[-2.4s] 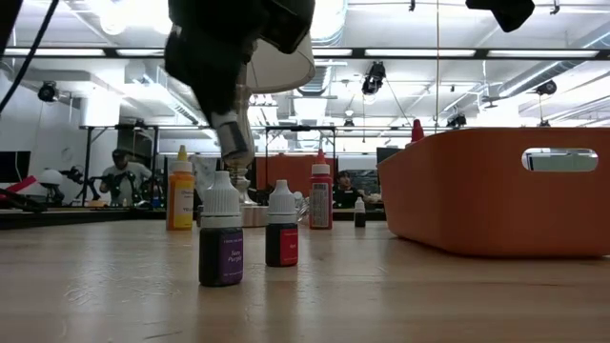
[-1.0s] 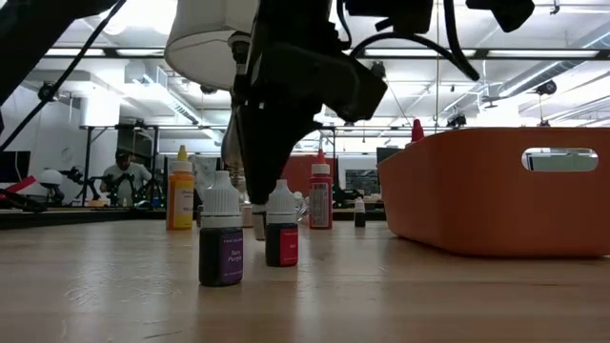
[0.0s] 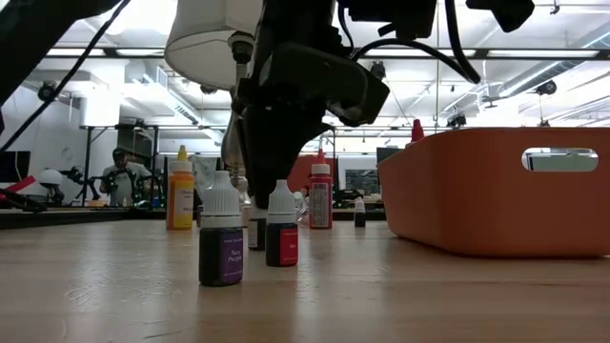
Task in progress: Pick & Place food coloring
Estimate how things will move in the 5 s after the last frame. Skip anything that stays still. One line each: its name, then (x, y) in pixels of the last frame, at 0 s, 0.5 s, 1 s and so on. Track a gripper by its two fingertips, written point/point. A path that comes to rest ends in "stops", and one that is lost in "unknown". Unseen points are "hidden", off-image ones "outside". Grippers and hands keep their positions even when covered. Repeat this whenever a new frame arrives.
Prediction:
robot's left gripper: (260, 196)/(263, 199) (265, 166)/(271, 166) (294, 55)/(299, 51) (245, 1)/outside (169, 62)/(167, 49) (129, 135)/(131, 131) (131, 171)/(140, 170) (146, 175)/(157, 174) (154, 185)/(164, 184) (161, 201)/(172, 201) (167, 216)/(182, 219)
robot's right gripper: outside/(467, 3) outside/(468, 3) outside/(467, 2) outside/(467, 2) outside/(467, 2) outside/(464, 8) (469, 1)/(459, 20) outside/(451, 8) stops

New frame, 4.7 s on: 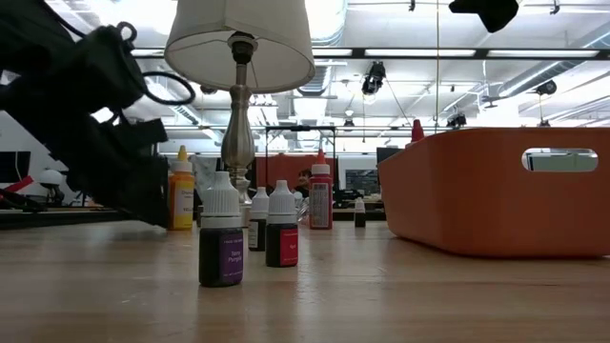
yellow food coloring squeeze bottle: (180, 191) (180, 191) (181, 191) (181, 191) (182, 191) (185, 191) (190, 188) (222, 146) (269, 55) (269, 20) (265, 0)
robot's left gripper: (164, 211)/(176, 214) (172, 211)/(187, 213) (180, 204)/(197, 205) (183, 200)/(200, 201) (187, 215)/(204, 216) (190, 213)/(205, 215) (195, 211)/(204, 212) (224, 193)/(231, 191) (274, 92)/(278, 85) (275, 51)/(280, 38) outside
robot's right gripper: outside/(450, 7) outside/(450, 7) outside/(450, 9) outside/(450, 9) outside/(451, 10) outside/(451, 13) (463, 1)/(452, 19) outside/(446, 7) outside outside outside

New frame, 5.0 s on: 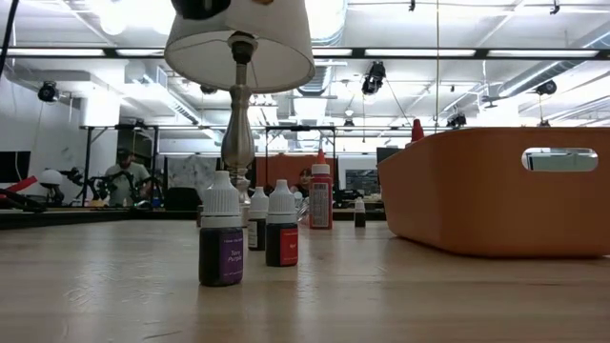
yellow food coloring squeeze bottle: (265, 0) hidden hidden hidden hidden hidden hidden hidden hidden (351, 0) (385, 3)

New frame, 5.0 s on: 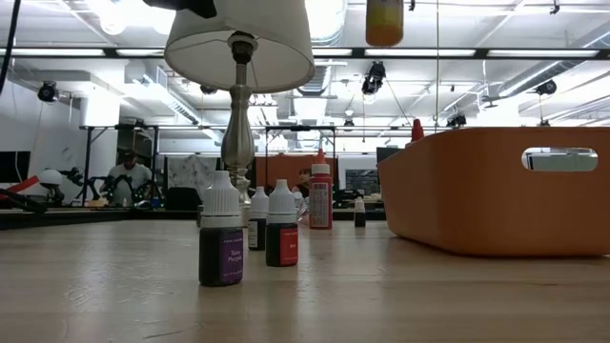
yellow food coloring squeeze bottle: (385, 3) (427, 28) (451, 64) (462, 108) (456, 142) (442, 155) (431, 163) (427, 169) (426, 174) stops
robot's left gripper: outside (209, 2)/outside (199, 24)/outside (198, 26)/outside (198, 26)/outside (197, 26)/outside (198, 26)/outside (198, 26)/outside (198, 26)/outside (203, 17)/outside (174, 7)/outside
robot's right gripper: outside (416, 4)/(416, 15) (454, 36)/(449, 47) (454, 79)/(452, 89) (449, 126)/(447, 132) (436, 135)/(434, 139) (425, 140)/(425, 142) (423, 145)/(424, 147) (421, 139)/(423, 144) (428, 78)/(430, 92) (439, 53)/(439, 70)

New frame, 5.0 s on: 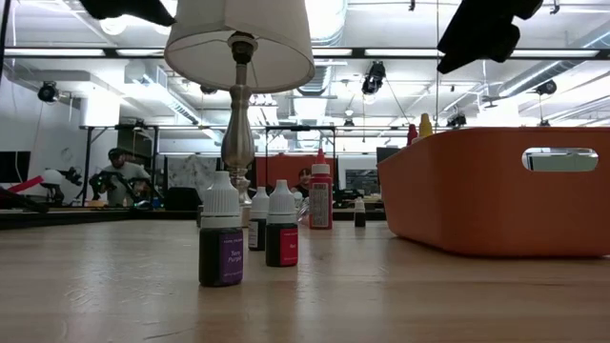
robot's left gripper: (174, 7)/outside outside (134, 46)/(110, 8) (134, 70)/(111, 38) (132, 89)/(107, 60) (133, 78)/(104, 52) (109, 68)/(57, 32) (114, 82)/(64, 52) stops
robot's right gripper: (439, 53)/(439, 70) (440, 52)/(438, 69) (433, 54)/(434, 69) (427, 55)/(430, 69) (426, 53)/(430, 69) (422, 49)/(427, 65) (417, 54)/(422, 70) (415, 51)/(420, 68) (417, 52)/(418, 66) (413, 5)/(398, 33) outside

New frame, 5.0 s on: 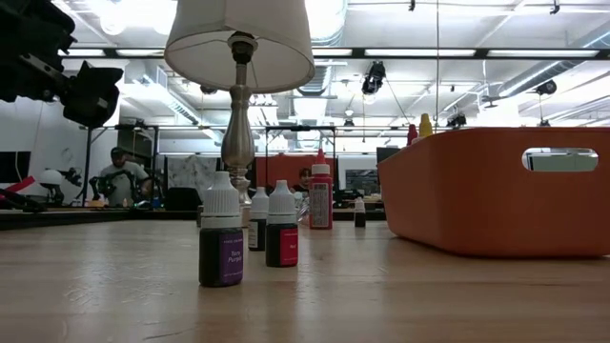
small dark dropper bottle with white cap: (259, 220) (259, 220) (259, 220) (259, 220) (259, 220) (259, 220) (262, 200) (267, 168) (298, 86) (329, 5) (418, 46)
robot's right gripper: outside (297, 1)/(285, 26) (266, 125)/(255, 129) (262, 176)/(251, 174) (262, 208)/(252, 201) (263, 218)/(255, 211) (260, 217)/(257, 215) (268, 165)/(266, 165) (269, 40)/(268, 45) (330, 2)/(327, 8) (432, 33)/(427, 38)

